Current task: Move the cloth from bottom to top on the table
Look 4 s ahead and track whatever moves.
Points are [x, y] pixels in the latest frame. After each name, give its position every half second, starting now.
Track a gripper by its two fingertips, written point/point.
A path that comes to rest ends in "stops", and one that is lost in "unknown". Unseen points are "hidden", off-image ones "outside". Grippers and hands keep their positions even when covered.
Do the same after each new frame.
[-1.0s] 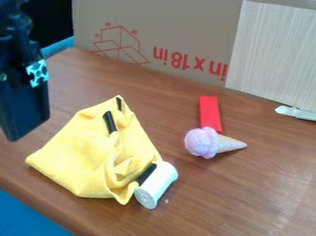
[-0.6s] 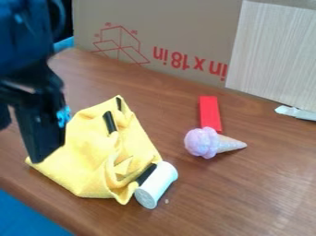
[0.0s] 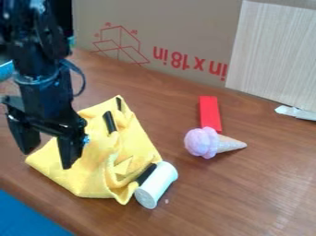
yellow cloth: [100, 153] [99, 153] [97, 149] [96, 125] [94, 102] [94, 111] [96, 130] [97, 125] [98, 122]
black robot gripper: [27, 153]/[66, 168] [48, 147]/[86, 157] [46, 146]/[83, 156] [51, 127]/[87, 133] [55, 108]/[90, 110] [53, 118]/[89, 120] [51, 135]/[88, 140] [53, 129]/[90, 133] [54, 125]/[92, 130]

